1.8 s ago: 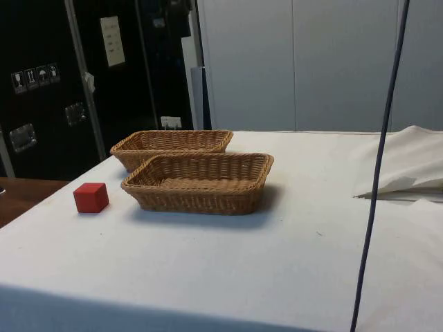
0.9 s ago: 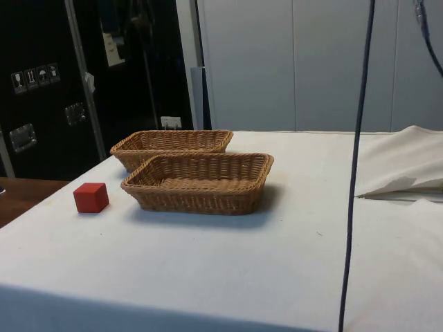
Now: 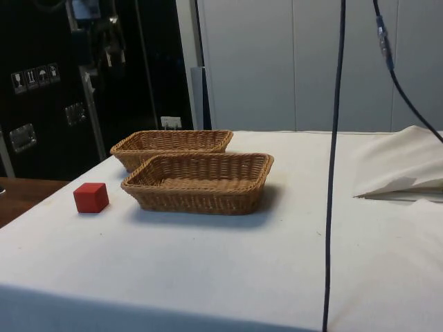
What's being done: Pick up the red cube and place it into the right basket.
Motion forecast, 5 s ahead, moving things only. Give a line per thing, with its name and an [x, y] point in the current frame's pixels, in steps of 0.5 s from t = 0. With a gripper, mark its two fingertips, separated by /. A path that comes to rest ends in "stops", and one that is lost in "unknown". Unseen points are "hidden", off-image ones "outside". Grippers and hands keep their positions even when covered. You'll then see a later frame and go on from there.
red cube: [91, 198] [91, 198] [91, 198] [91, 198] [91, 198] [91, 198] [91, 198] [91, 198] [91, 198] [94, 195] [93, 182]
black robot gripper: [96, 89]/[117, 79] [84, 102]/[105, 92] [73, 116]/[95, 104] [67, 138]/[89, 124] [63, 162]/[86, 146] [68, 184]/[90, 167] [76, 190]/[96, 172] [80, 195]/[100, 178] [82, 205]/[101, 187] [86, 204]/[100, 189] [85, 192]/[97, 179]

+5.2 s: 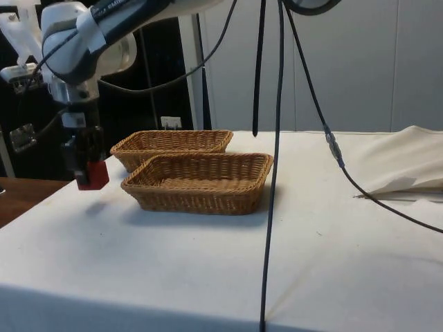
red cube: [92, 175] [91, 154] [98, 140] [109, 136] [126, 131] [145, 130] [165, 128] [177, 130] [181, 138] [182, 143] [183, 144]
black robot gripper: [84, 185]/[96, 172] [83, 162]/[95, 151] [91, 147]/[102, 137] [104, 143]/[113, 133] [120, 139]/[129, 129] [141, 137]/[149, 127] [161, 136]/[168, 126] [173, 138]/[180, 128] [177, 146]/[184, 136] [176, 145]/[184, 135] [172, 133]/[183, 124]

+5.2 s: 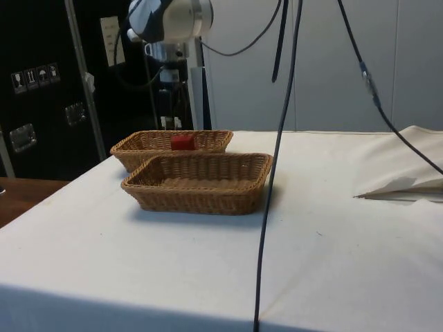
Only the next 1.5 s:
black robot gripper: [170, 129]/[183, 119] [166, 113]/[179, 105] [162, 103]/[175, 96] [156, 96]/[170, 89]

